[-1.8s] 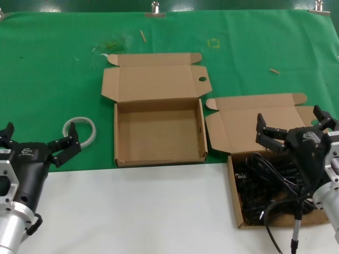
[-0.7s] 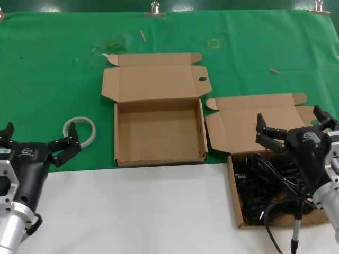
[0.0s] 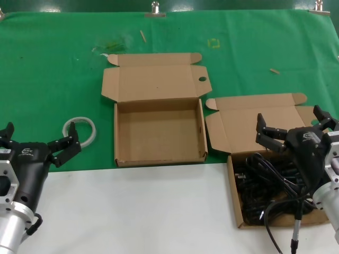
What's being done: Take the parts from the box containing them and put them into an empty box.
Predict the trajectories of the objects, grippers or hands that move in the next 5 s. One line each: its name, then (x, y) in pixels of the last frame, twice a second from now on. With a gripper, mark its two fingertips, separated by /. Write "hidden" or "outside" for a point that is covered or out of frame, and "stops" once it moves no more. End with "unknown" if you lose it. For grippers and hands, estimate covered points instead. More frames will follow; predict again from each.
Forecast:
robot's left gripper: (13, 123)/(73, 124) (14, 123)/(72, 123) (21, 120)/(67, 120) (34, 116)/(57, 116) (42, 115)/(50, 115) (44, 115)/(48, 115) stops
robot's right gripper: (260, 117)/(314, 109) (260, 117)/(314, 109) (268, 115)/(322, 107) (267, 117)/(320, 98) (264, 133)/(308, 100) (276, 175)/(302, 132) (285, 211)/(298, 164) (294, 210)/(304, 165) (296, 211)/(304, 168) (289, 201)/(296, 169) (286, 196)/(290, 180)

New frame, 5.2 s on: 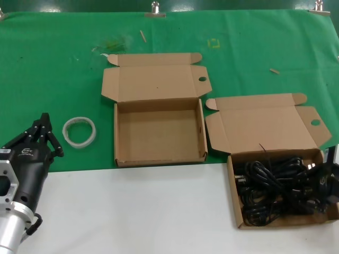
bundled black power cord: (280, 187) (280, 178) (281, 170) (263, 147) (233, 132) (202, 125) (181, 123) (164, 121) stops
robot's right gripper: (286, 197)/(289, 186) (286, 190)/(288, 183) (290, 178)/(292, 171) (274, 154)/(275, 147) (241, 136)/(242, 129) (206, 128)/(205, 121) (177, 126)/(176, 119) (172, 125)/(171, 118) (170, 127)/(169, 120) (170, 128)/(170, 121) (170, 132)/(169, 117)

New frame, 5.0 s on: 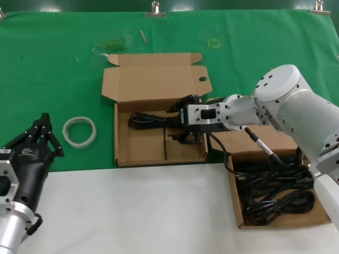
robot's left gripper: (44, 115)/(48, 115) (41, 115)/(51, 115) (31, 117)/(59, 117) (21, 120)/(67, 120) (14, 123)/(72, 123) stops
robot's right gripper: (170, 132)/(169, 117) (171, 139)/(170, 109) (165, 141)/(175, 100) (172, 135)/(197, 97) (194, 128)/(231, 98) (228, 121)/(275, 103) (263, 116)/(317, 108) stops

